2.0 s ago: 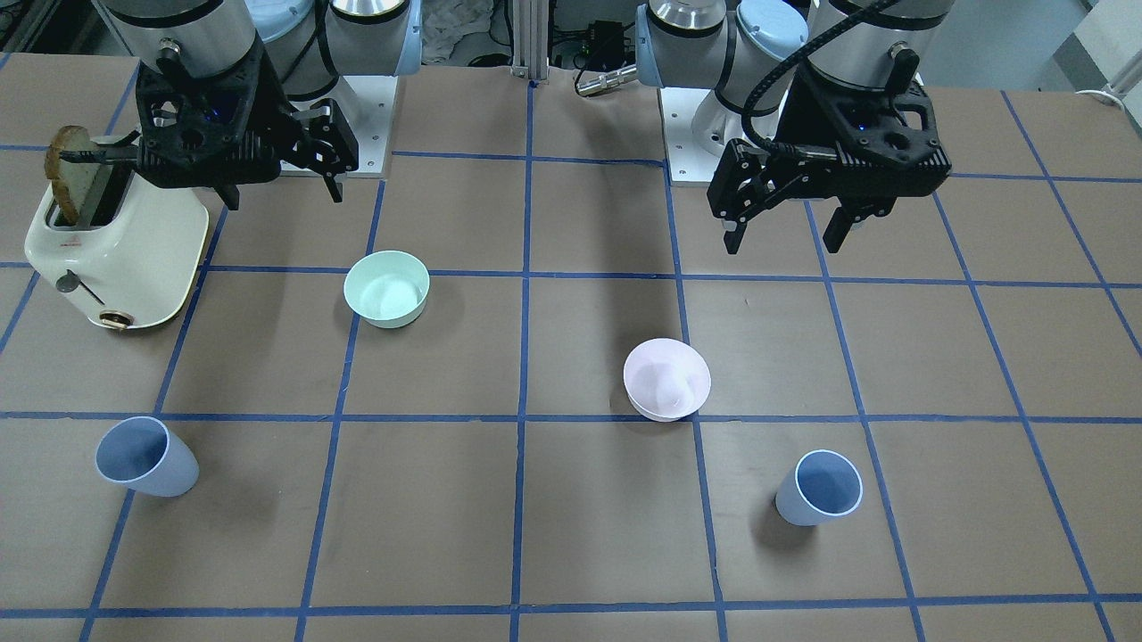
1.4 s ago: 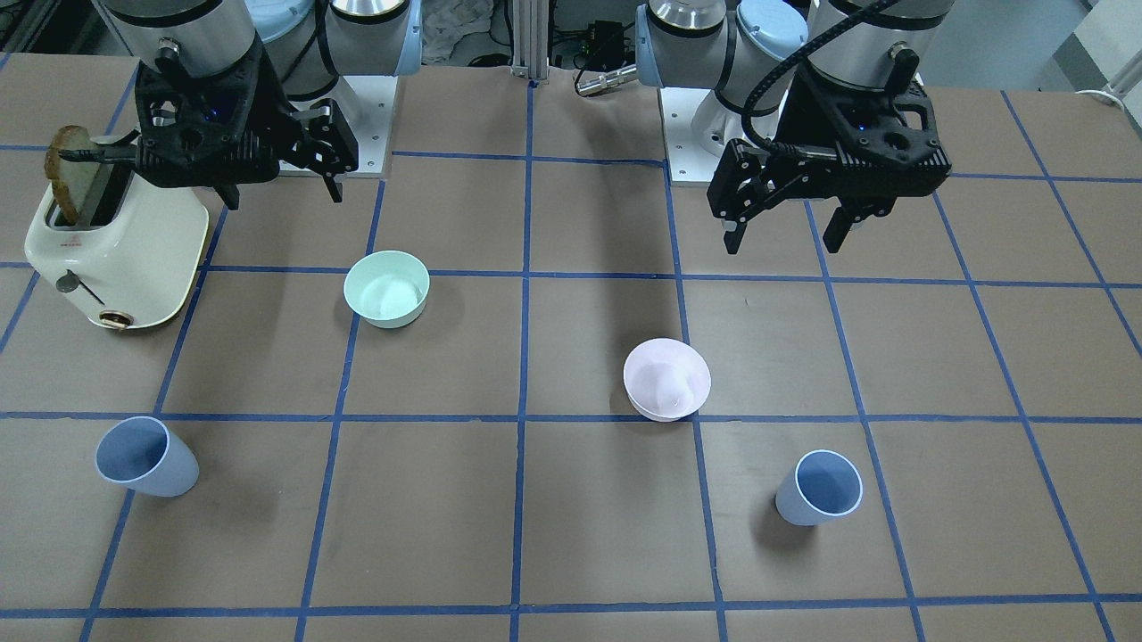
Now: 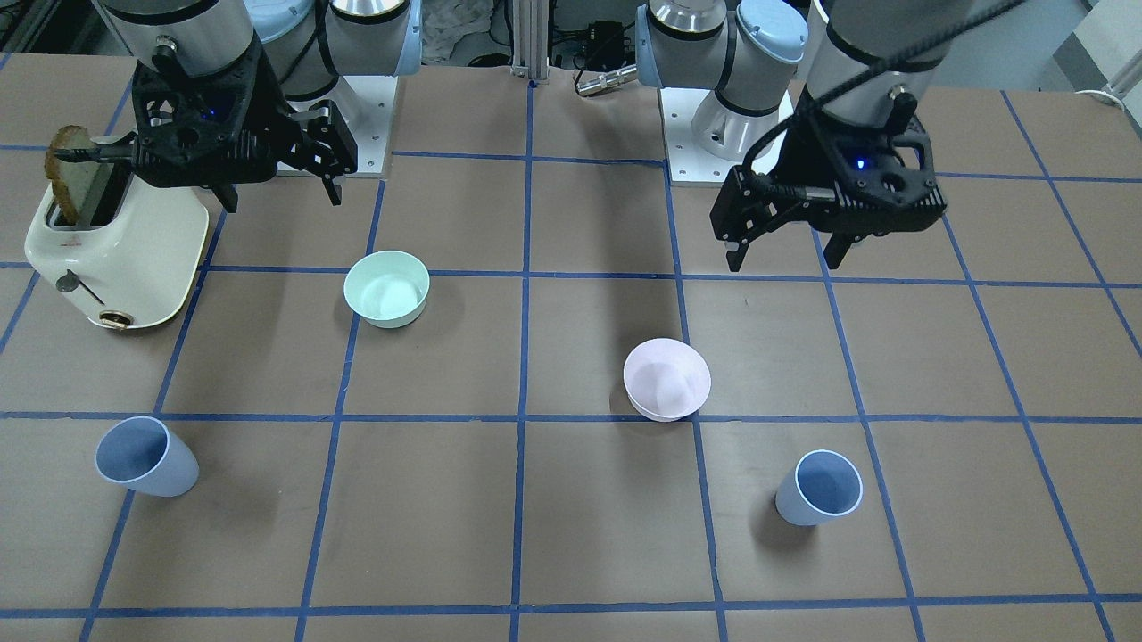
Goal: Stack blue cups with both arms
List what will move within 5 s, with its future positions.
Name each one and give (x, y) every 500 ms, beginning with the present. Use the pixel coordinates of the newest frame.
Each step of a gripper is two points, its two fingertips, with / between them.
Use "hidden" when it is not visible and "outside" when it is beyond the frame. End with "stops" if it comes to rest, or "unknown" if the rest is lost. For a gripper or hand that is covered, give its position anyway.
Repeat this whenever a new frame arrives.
blue cup: (819, 489) (819, 489) (819, 489) (819, 489) (815, 491) (809, 494) (686, 488) (595, 493) (547, 508) (523, 515) (521, 515)
blue cup: (146, 457) (146, 457) (146, 457) (146, 457) (146, 457) (146, 457) (146, 457) (144, 455) (141, 451) (133, 441) (142, 423)
robot's left gripper: (824, 264)/(735, 266) (818, 363)/(737, 368) (843, 467)/(767, 469) (832, 491)/(762, 492) (808, 500)/(782, 500) (786, 509)/(782, 509) (675, 507)/(672, 507) (544, 471)/(541, 471) (505, 503)/(502, 504) (495, 523)/(490, 524) (536, 509)/(479, 523)
robot's right gripper: (335, 202)/(240, 208) (273, 225)/(179, 226) (175, 306)/(77, 305) (85, 403)/outside (63, 459)/outside (82, 453)/outside (107, 451)/(25, 462) (120, 451)/(42, 463) (124, 447)/(65, 456) (106, 432)/(99, 433) (85, 416)/(78, 417)

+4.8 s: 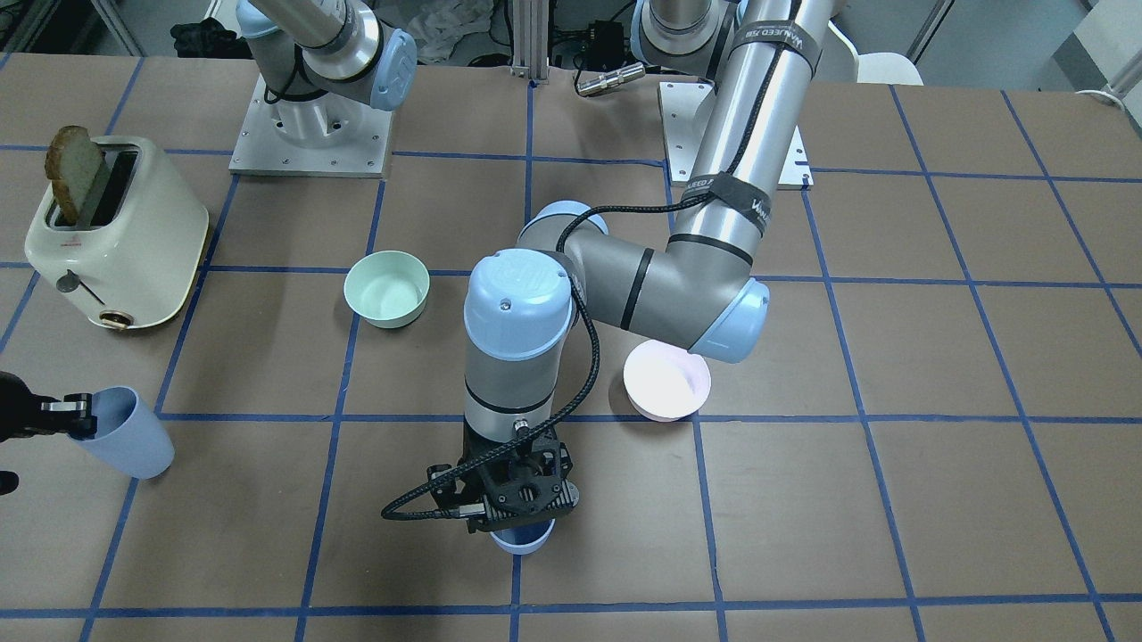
blue cup: (125, 432) (169, 409) (239, 401) (368, 425) (463, 448) (486, 471) (509, 492) (512, 492) (515, 495) (518, 502) (519, 505)
robot's left gripper: (512, 520)/(478, 528) (612, 437)/(531, 460) (721, 270)/(634, 278) (748, 232)/(665, 238) (766, 253)/(679, 259) stops
robot's right gripper: (93, 425)/(86, 425) (94, 383)/(87, 383) (216, 384)/(210, 382) (368, 389)/(362, 386) (455, 420)/(451, 416) (482, 458)/(478, 453) (491, 461)/(487, 456) (496, 455)/(493, 450) (502, 462)/(489, 444) (491, 475)/(438, 420) (400, 406)/(319, 381)

